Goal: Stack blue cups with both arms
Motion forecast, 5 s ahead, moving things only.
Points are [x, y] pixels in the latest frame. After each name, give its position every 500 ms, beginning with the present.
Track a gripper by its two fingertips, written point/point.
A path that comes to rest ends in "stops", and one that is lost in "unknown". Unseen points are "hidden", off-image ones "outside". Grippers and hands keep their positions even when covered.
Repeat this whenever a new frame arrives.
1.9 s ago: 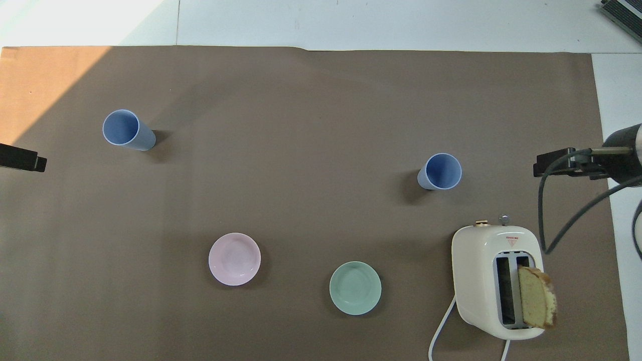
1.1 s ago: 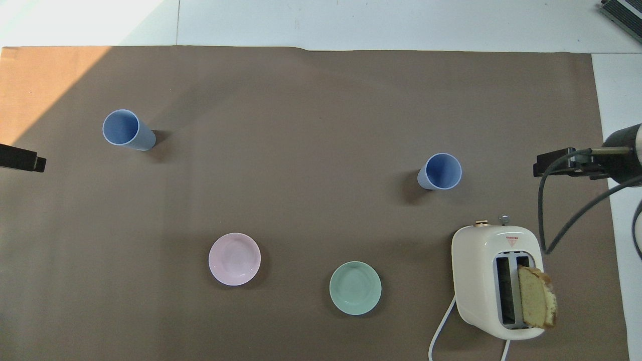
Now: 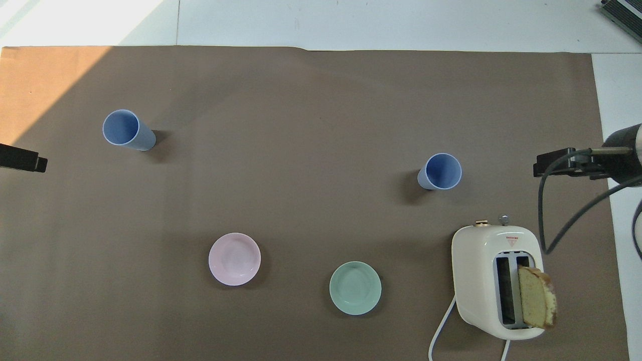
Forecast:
blue cup: [128, 130] [128, 130] [128, 130] [128, 130] [128, 130] [128, 130] [128, 130] [128, 130] [128, 130] [128, 130] [152, 134]
robot's left gripper: [38, 164]/outside [38, 164]/outside [39, 160]/outside [41, 154]/outside [57, 135]/[4, 128] [77, 123]/[29, 117] [105, 128]/[66, 123] [111, 125]/[79, 122] [119, 128]/[96, 126] [117, 131]/[116, 131] [178, 138]/[177, 137]

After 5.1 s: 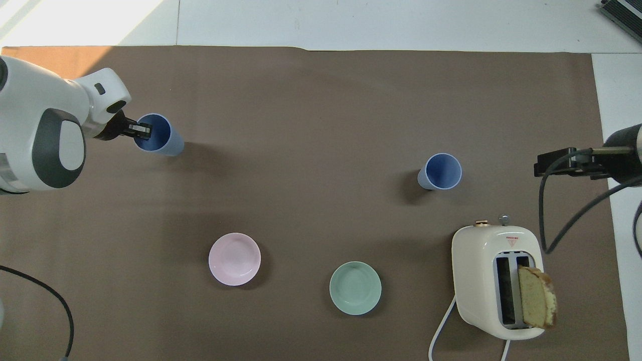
blue cup: [159, 134] [270, 177] [282, 193] stops
blue cup: [439, 171] [439, 171] [439, 171] [439, 171] [439, 171] [439, 171] [439, 171] [439, 171] [420, 157] [340, 155] [285, 172]
robot's left gripper: [199, 144]/[198, 144] [257, 177]/[256, 177] [273, 193]/[267, 192] [281, 190]/[245, 185] [192, 160]/[150, 155] [100, 142]/[50, 136] [54, 144]/outside [41, 156]/outside stops
robot's right gripper: [590, 173]/[538, 170] [590, 173]/[538, 170] [590, 173]/[538, 170] [575, 172]/[525, 169] [512, 172]/[472, 171] [483, 173]/[446, 174] [469, 175]/[451, 175] [457, 171]/[455, 171] [437, 156]/[435, 156] [358, 154]/[356, 154] [310, 172]/[307, 172]

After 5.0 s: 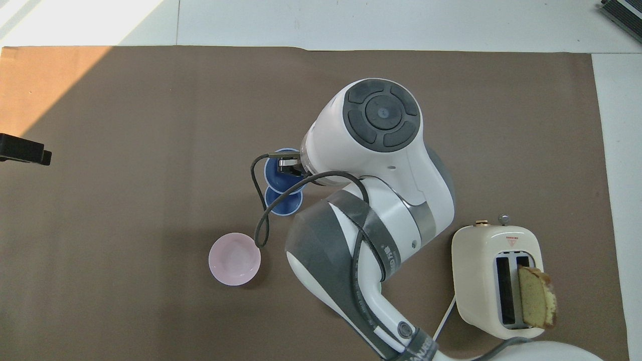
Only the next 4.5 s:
blue cup: [286, 170] [280, 184] [280, 192] stops
robot's right gripper: [311, 171]/[308, 171] [303, 185]/[301, 185] [304, 191]/[301, 191] [308, 192]/[295, 192] [347, 175]/[304, 172] [456, 143]/[408, 148] [556, 140]/[506, 143] [582, 158]/[530, 158] [573, 161]/[524, 160] [573, 166]/[522, 165]

